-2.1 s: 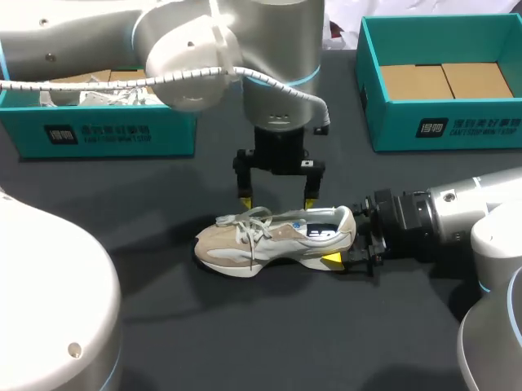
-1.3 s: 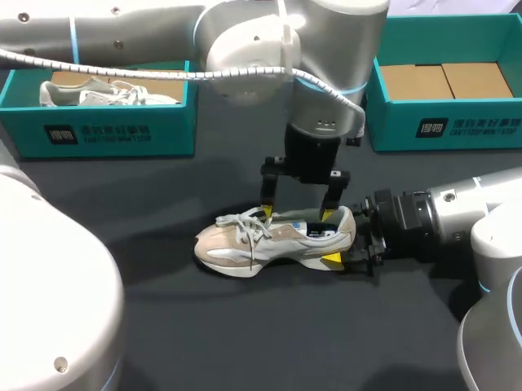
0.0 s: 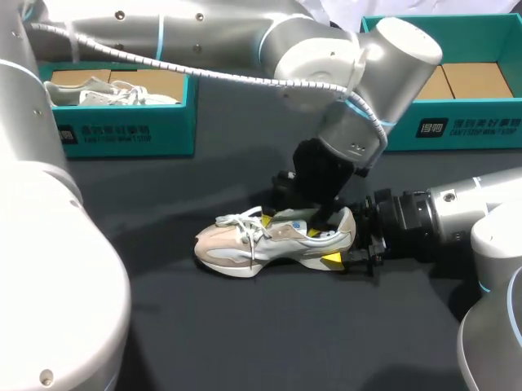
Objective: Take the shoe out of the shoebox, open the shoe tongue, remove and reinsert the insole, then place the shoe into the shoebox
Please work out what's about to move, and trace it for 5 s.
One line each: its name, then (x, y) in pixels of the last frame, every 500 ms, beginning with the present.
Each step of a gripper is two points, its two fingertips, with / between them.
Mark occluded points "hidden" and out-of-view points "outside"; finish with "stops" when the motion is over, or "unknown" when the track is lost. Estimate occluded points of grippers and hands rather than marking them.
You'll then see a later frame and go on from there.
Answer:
robot's left gripper: (265, 227)/(300, 237) (265, 226)/(293, 236) (266, 225)/(288, 231) (274, 222)/(289, 227) (281, 219)/(287, 221) (276, 215)/(278, 215) (249, 214)/(250, 214) (225, 227)/(227, 227) (217, 239)/(218, 239) (210, 241)/(211, 241) (208, 241)/(210, 241)

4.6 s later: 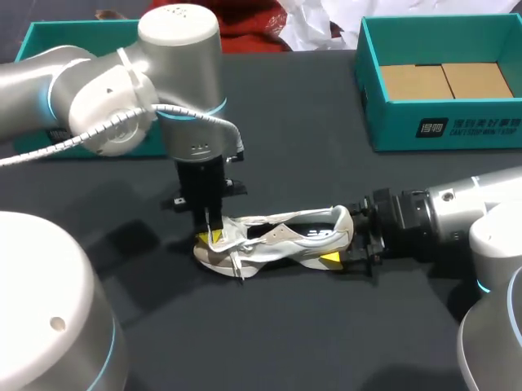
robot's left gripper: (209, 241)/(211, 240) (209, 241)/(210, 241) (207, 234)/(220, 232) (212, 219)/(227, 217) (228, 192)/(246, 190) (256, 172)/(274, 172) (285, 164)/(297, 169) (299, 178)/(299, 178) (302, 183)/(302, 183) (306, 200)/(306, 200) (307, 213)/(307, 213)

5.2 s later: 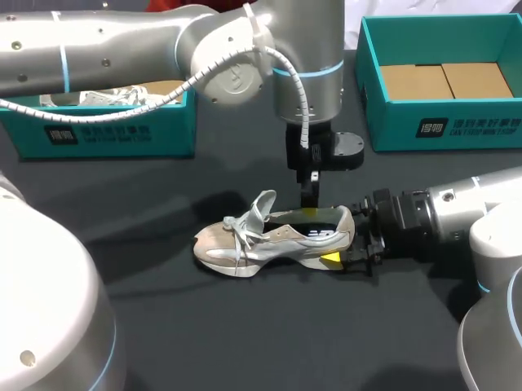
blue and black insole: (279, 240) (279, 240) (279, 240) (279, 240) (279, 240) (279, 240) (279, 239) (278, 236) (278, 231) (282, 226) (286, 225)
robot's left gripper: (311, 216)/(311, 216) (306, 229)/(306, 229) (303, 244)/(303, 244) (294, 249)/(294, 250) (295, 243)/(293, 256) (292, 236)/(291, 249) (290, 237)/(290, 239) (285, 235)/(285, 236) (284, 228)/(284, 229) (291, 220)/(290, 221) (307, 215)/(306, 219)

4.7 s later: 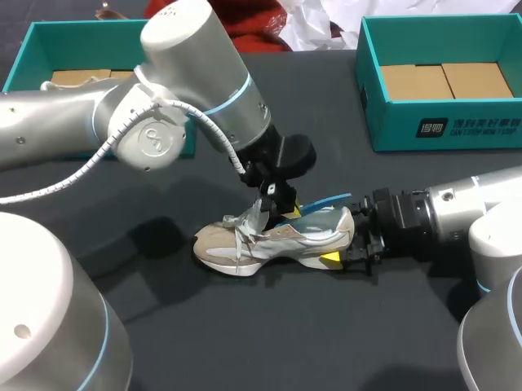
blue and black insole: (284, 225) (287, 225) (291, 225) (292, 226) (292, 227) (292, 226) (292, 224) (297, 221) (311, 213) (324, 198) (331, 175)
robot's left gripper: (296, 216)/(296, 217) (311, 209)/(311, 220) (312, 207)/(313, 228) (312, 209)/(315, 239) (312, 208)/(316, 236) (315, 212)/(319, 234) (319, 214)/(321, 228) (323, 218)/(324, 220) (342, 209)/(342, 211) (357, 190)/(357, 191) (360, 158)/(359, 159)

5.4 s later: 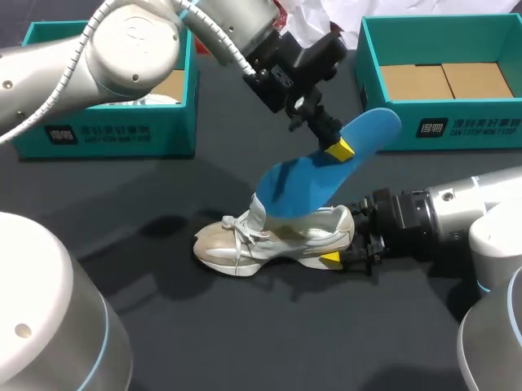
blue and black insole: (325, 166) (336, 147) (320, 131) (304, 132) (287, 129) (259, 128) (241, 133) (236, 145) (235, 150) stops
robot's left gripper: (349, 156)/(349, 157) (364, 134)/(363, 135) (340, 114)/(340, 115) (326, 112)/(326, 113) (306, 108)/(306, 109) (272, 105)/(272, 106) (253, 108)/(253, 109) (247, 121)/(246, 122) (245, 127)/(245, 128) stops
robot's right gripper: (321, 259)/(318, 226) (321, 259)/(318, 226) (321, 259)/(318, 226) (321, 259)/(318, 226) (321, 259)/(318, 226) (321, 259)/(318, 226) (321, 259)/(318, 226) (321, 259)/(318, 226) (322, 258)/(319, 226) (329, 264)/(327, 227) (346, 258)/(344, 223)

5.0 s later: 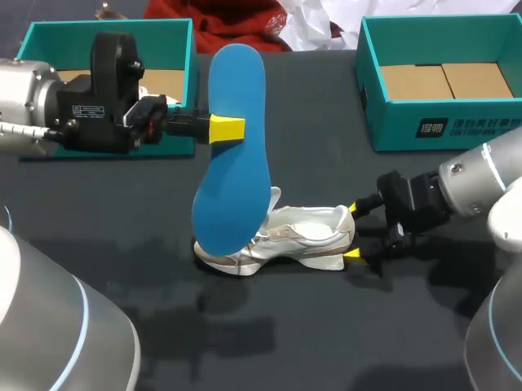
beige and white sneaker: (274, 241) (274, 241) (274, 241) (274, 241) (274, 241) (274, 241) (274, 241) (274, 241) (274, 240) (271, 239) (270, 227)
robot's right gripper: (346, 258)/(344, 223) (350, 239)/(351, 204) (342, 229)/(345, 192) (333, 228)/(335, 190) (323, 229)/(326, 191) (319, 223)/(319, 185) (307, 218)/(306, 182) (302, 229)/(301, 193) (300, 227)/(300, 212) (298, 223)/(298, 222) (296, 214)/(296, 213)

